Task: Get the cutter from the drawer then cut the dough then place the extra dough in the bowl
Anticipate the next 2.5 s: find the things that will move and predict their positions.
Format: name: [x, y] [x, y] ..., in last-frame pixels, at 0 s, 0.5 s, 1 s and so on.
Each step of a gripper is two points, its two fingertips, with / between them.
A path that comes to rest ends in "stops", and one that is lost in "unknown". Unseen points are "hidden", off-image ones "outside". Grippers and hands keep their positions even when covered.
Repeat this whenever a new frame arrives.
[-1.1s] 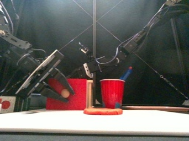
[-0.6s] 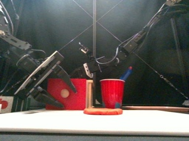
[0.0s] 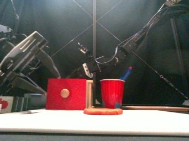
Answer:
left gripper: [60, 78]/[46, 94] [58, 31]/[57, 47] [56, 22]/[58, 34] [56, 22]/[58, 34] [56, 25]/[58, 36] [55, 27]/[57, 38]
right gripper: [66, 78]/[67, 79] [65, 70]/[66, 69] [70, 76]/[68, 74] [74, 83]/[70, 80] [72, 88]/[70, 86] [68, 77]/[66, 76]

